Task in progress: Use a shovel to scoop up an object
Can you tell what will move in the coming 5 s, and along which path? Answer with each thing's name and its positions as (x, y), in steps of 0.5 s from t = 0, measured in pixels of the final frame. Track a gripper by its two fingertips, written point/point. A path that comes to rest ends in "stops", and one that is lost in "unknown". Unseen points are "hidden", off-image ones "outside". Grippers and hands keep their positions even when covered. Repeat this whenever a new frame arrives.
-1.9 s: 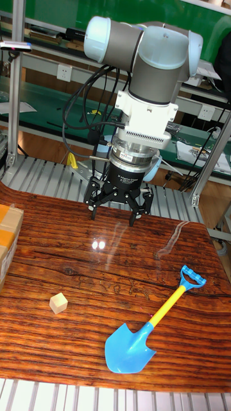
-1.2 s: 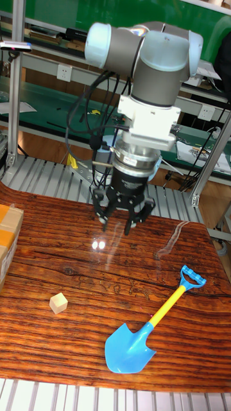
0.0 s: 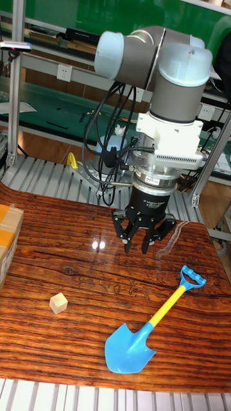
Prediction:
black two-finger gripper: (127, 252)/(144, 253) (130, 260)/(148, 261) (132, 267)/(153, 268) (135, 274)/(157, 276) (139, 277)/(162, 279) (143, 280)/(167, 282) (146, 283)/(173, 285) (152, 286)/(180, 288) (158, 288)/(187, 290) (161, 291)/(190, 292) (159, 293)/(189, 294)

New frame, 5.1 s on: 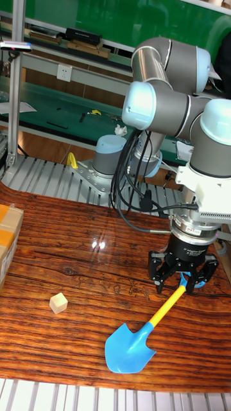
black two-finger gripper: (159, 293)/(189, 294) (157, 293)/(187, 293) (156, 294)/(185, 294) (158, 301)/(186, 298) (160, 308)/(187, 303) (162, 312)/(187, 304) (164, 316)/(187, 306) (165, 327)/(188, 316) (166, 330)/(188, 319) (165, 333)/(188, 321) (164, 336)/(187, 324)

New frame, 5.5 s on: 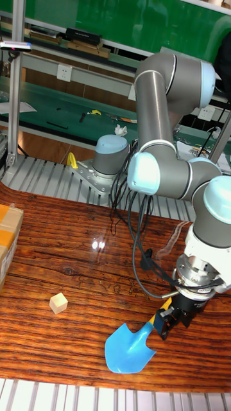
blue and yellow toy shovel: (153, 322) (149, 320) (146, 316) (142, 312) (138, 307) (137, 307) (137, 307) (135, 304) (133, 300) (130, 295) (128, 293)
black two-finger gripper: (164, 339)/(187, 327) (154, 336)/(176, 323) (146, 332)/(169, 319) (141, 326)/(164, 313) (135, 321)/(158, 308) (135, 322)/(159, 310) (134, 323)/(159, 312) (131, 320)/(156, 309) (126, 313)/(151, 303) (121, 307)/(146, 297) (118, 305)/(142, 295)

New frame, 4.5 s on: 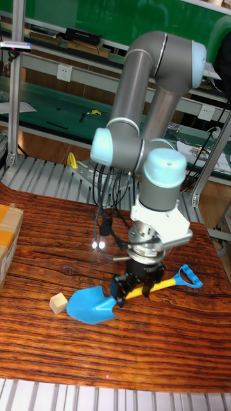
blue and yellow toy shovel: (130, 295) (128, 293) (126, 290) (124, 287) stops
small wooden cube: (58, 303) (57, 302) (56, 301) stops
black two-finger gripper: (121, 307)/(146, 297) (118, 305)/(142, 295) (114, 303)/(139, 293) (111, 302)/(135, 291) (112, 304)/(137, 293) (114, 304)/(139, 294) (116, 302)/(140, 292) (116, 300)/(139, 287) (116, 298)/(137, 283) (117, 296)/(135, 278) (116, 293)/(132, 273)

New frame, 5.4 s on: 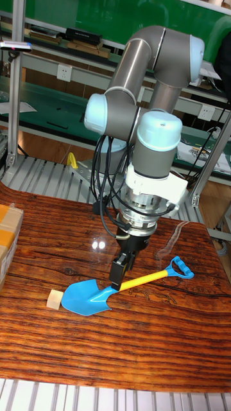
black two-finger gripper: (116, 290)/(130, 269) (124, 289)/(132, 268) (131, 289)/(134, 267) (134, 290)/(134, 267) (137, 291)/(134, 267) (139, 292)/(133, 267) (141, 292)/(133, 268) (143, 293)/(134, 269) (142, 292)/(134, 269) stops

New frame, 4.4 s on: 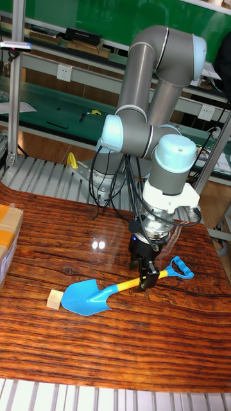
blue and yellow toy shovel: (124, 287) (124, 287) (124, 287) (124, 287) (124, 287) (124, 284) (125, 280) (125, 276) (127, 274) (128, 273) (131, 274)
small wooden cube: (55, 299) (55, 299) (55, 299) (55, 299) (55, 299) (53, 297) (49, 292) (45, 288) stops
black two-finger gripper: (141, 291)/(133, 269) (141, 292)/(133, 269) (141, 292)/(132, 270) (140, 293)/(132, 271) (140, 294)/(131, 273) (139, 290)/(132, 274) (138, 285)/(134, 274) (137, 281)/(135, 274) (136, 280)/(136, 273) (136, 279)/(137, 272) (139, 280)/(140, 273)

